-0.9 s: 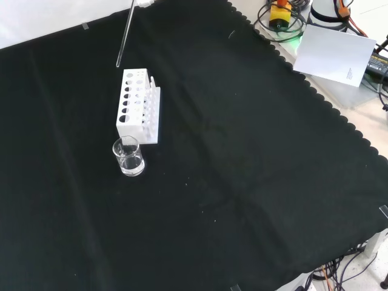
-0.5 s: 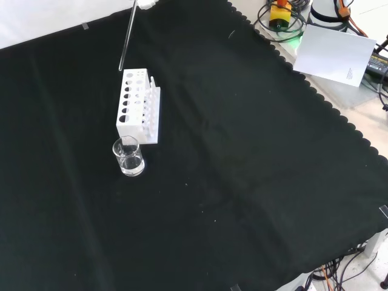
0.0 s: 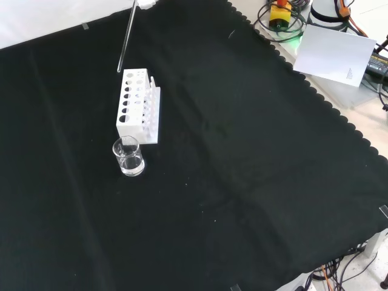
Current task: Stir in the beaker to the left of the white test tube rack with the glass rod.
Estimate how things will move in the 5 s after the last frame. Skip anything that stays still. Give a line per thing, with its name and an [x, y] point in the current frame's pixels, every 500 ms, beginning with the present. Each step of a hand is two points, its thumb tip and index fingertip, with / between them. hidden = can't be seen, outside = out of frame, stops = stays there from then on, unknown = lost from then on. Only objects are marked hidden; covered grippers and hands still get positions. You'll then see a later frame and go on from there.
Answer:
glass stirring rod: [129, 29] [126, 45] [124, 61] [122, 77] [125, 92] [128, 104] [127, 116] [127, 118] [136, 118] [136, 128] [127, 132]
white five-fingered robot hand: [141, 4]/[132, 0] [139, 18]/[129, 13] [137, 32]/[127, 26] [135, 45]/[124, 40] [137, 61]/[126, 57] [139, 74]/[129, 72] [136, 87]/[125, 85] [133, 90]/[123, 89] [144, 89]/[134, 87] [146, 101]/[135, 99] [136, 105]/[125, 103]

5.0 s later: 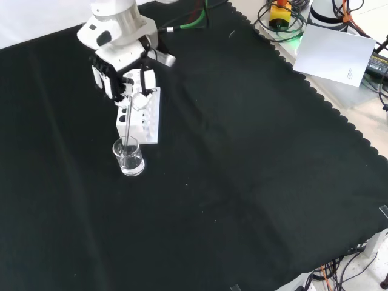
glass stirring rod: [127, 132] [126, 119] [134, 123] [133, 120] [131, 118] [130, 115] [127, 124] [124, 127] [128, 118] [137, 123] [134, 132]
white five-fingered robot hand: [136, 105]/[125, 103] [133, 93]/[122, 91] [142, 97]/[132, 95] [141, 94]/[130, 91] [139, 91]/[129, 88] [138, 87]/[127, 85] [134, 97]/[123, 95] [131, 100]/[120, 98] [135, 90]/[125, 87] [145, 95]/[135, 92] [143, 105]/[132, 104]

